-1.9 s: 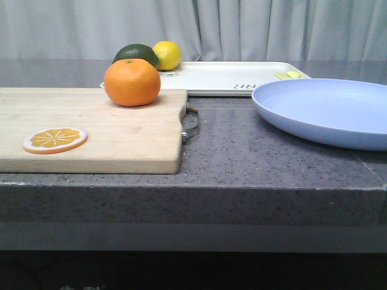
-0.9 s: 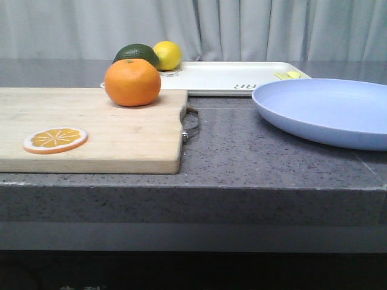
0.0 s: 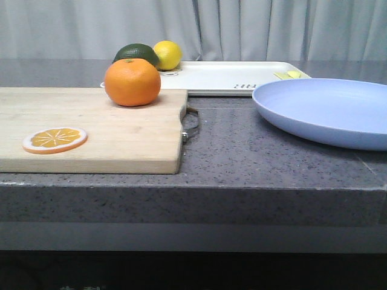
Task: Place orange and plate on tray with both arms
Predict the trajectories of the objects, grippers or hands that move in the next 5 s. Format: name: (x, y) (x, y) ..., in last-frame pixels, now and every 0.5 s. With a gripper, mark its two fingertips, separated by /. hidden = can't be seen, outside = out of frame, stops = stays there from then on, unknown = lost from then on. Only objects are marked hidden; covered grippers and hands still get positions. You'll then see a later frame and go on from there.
whole orange: (132, 82) (132, 82) (132, 82) (132, 82) (132, 82) (132, 82) (135, 82) (191, 57) (261, 41) (297, 67) (333, 92)
robot's left gripper: outside outside (81, 7)/(121, 12) (125, 49)/(158, 59) (132, 71)/(164, 82) (126, 81)/(161, 94) (130, 81)/(160, 92) (159, 62)/(191, 71) (284, 37)/(328, 45) (329, 80)/(377, 91) (326, 86)/(379, 97)

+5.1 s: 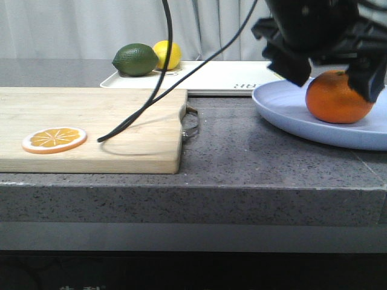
whole orange: (340, 97) (340, 97) (340, 97) (340, 97) (340, 97) (336, 96) (336, 100) (308, 54) (276, 34) (254, 50) (232, 65)
light blue plate: (349, 113) (349, 113) (349, 113) (349, 113) (349, 113) (345, 112) (340, 111) (310, 65) (278, 44) (254, 56) (230, 69)
robot's left gripper: (324, 78)/(378, 89) outside outside outside outside outside stops
robot's right gripper: outside outside outside outside outside outside outside outside (331, 35)/(334, 37) (289, 69)/(291, 70) (287, 69)/(290, 71)

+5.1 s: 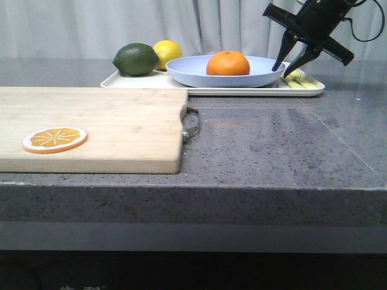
robot's right gripper: (284, 66)/(292, 72) (284, 25)/(306, 40) outside outside outside outside outside outside stops

